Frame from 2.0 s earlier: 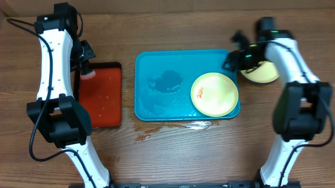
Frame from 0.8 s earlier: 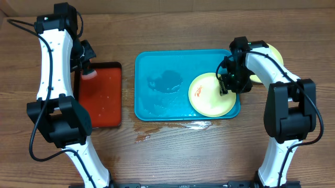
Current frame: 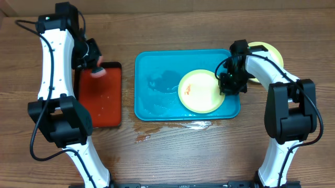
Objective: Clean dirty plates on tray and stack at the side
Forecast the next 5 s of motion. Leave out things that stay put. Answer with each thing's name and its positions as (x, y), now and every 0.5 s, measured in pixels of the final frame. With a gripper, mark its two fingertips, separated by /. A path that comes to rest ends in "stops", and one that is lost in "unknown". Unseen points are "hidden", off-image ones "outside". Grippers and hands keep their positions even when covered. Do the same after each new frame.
yellow plate with red smear: (202, 91) (182, 85) (175, 82) (175, 81) (174, 79) (175, 79) (175, 79) (174, 79) (177, 78) (185, 65) (206, 51)
pink and dark green sponge: (98, 67) (142, 68) (167, 73) (170, 82) (165, 81) (170, 74) (172, 78) (153, 72) (133, 61) (112, 68) (114, 68)
robot's left gripper: (97, 65)/(97, 65) (143, 65)/(143, 65) (170, 68)/(170, 68) (171, 79)/(171, 79) (159, 75)/(159, 75) (168, 67)/(168, 67) (172, 74)/(172, 74) (149, 69)/(149, 69) (131, 59)/(131, 59) (109, 65)/(109, 65) (110, 65)/(110, 65)
robot's right gripper: (221, 93)/(223, 94) (203, 84)/(203, 84) (198, 85)/(198, 85) (198, 84)/(198, 84) (197, 84)/(197, 84) (199, 83)/(199, 83) (199, 83)/(199, 83) (198, 83)/(198, 83) (198, 77)/(198, 77) (206, 49)/(206, 49) (211, 41)/(211, 41)

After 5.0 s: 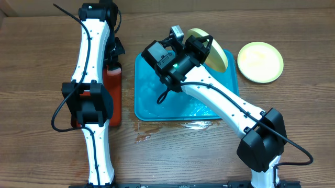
yellow plate with red smear: (208, 50) (206, 61) (260, 47) (266, 53) (260, 62) stops
pink and dark green sponge: (114, 68) (114, 68) (114, 68) (114, 68) (114, 69) (90, 66) (92, 74) (95, 83) (98, 91) stops
robot's left gripper: (110, 65)/(110, 65) (110, 65)/(111, 65) (110, 65)/(111, 65) (110, 65)/(111, 65) (110, 65)/(111, 65) (87, 67)/(87, 67) (93, 86)/(93, 85) (93, 90)/(98, 87) (89, 84)/(103, 76) (78, 85)/(103, 70) (80, 114)/(105, 100)
robot's right gripper: (211, 41)/(211, 41) (222, 48)/(222, 48) (284, 54)/(284, 54) (285, 62)/(288, 64) (272, 63)/(290, 75) (264, 57)/(285, 68) (239, 54)/(261, 61) (233, 52)/(256, 56) (239, 54)/(266, 56) (250, 73)/(281, 72) (244, 93)/(273, 90)

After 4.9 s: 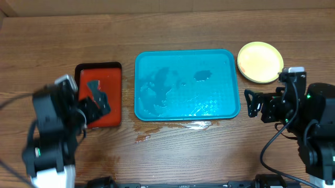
robot's left gripper: (79, 110)/(105, 97) (81, 117)/(104, 101) (81, 117)/(105, 101) (81, 117)/(105, 101) (82, 117)/(105, 101) (82, 117)/(105, 101) (82, 117)/(105, 101) (82, 117)/(105, 101) (82, 117)/(105, 101) (82, 119)/(106, 103) (99, 105)/(127, 105)
robot's right gripper: (245, 93)/(274, 90) (242, 91)/(270, 88) (238, 94)/(266, 93) (237, 97)/(264, 92) (235, 113)/(262, 103) (237, 109)/(264, 102) (241, 105)/(268, 101) (243, 106)/(270, 104) stops

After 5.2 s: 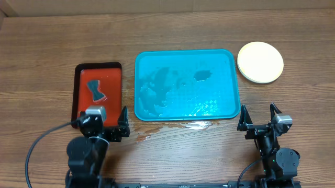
robot's left gripper: (97, 107)/(124, 108) (92, 106)/(121, 107) (91, 111)/(119, 109) stops

